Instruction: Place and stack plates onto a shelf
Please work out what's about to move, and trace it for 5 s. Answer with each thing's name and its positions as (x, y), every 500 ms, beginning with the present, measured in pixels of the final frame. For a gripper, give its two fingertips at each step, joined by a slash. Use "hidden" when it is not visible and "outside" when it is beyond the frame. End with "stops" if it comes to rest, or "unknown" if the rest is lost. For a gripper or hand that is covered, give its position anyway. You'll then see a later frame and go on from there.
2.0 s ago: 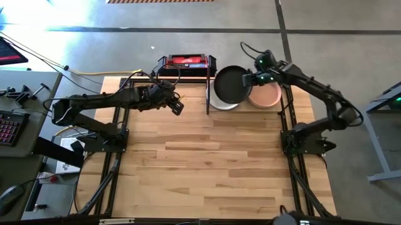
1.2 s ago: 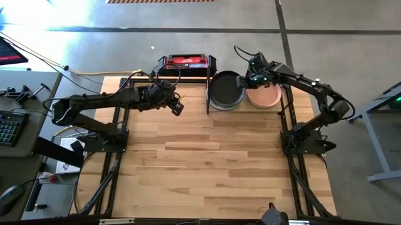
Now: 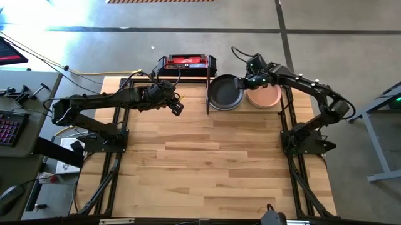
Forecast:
robot's left gripper: (175, 95)/(179, 98) (175, 95)/(179, 98) (175, 95)/(179, 98) (175, 95)/(179, 98) (175, 95)/(179, 98) (175, 95)/(179, 98) (173, 94)/(177, 97) (157, 91)/(161, 95) (155, 106)/(156, 110) (158, 114)/(159, 119) (161, 119)/(162, 123)
robot's right gripper: (239, 87)/(242, 87) (240, 90)/(243, 89) (240, 99)/(243, 98) (241, 98)/(245, 97) (238, 98)/(241, 97) (237, 100)/(240, 99) (232, 91)/(234, 90) (233, 84)/(235, 82) (232, 101)/(232, 98) (231, 110)/(232, 107) (232, 116)/(232, 112)

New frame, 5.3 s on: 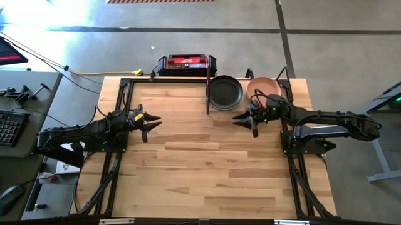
robot's right gripper: (233, 122)/(233, 119) (241, 129)/(240, 126) (244, 127)/(244, 124) (245, 129)/(246, 125) (245, 128)/(246, 125) (250, 128)/(250, 124) (253, 131)/(252, 128) stops

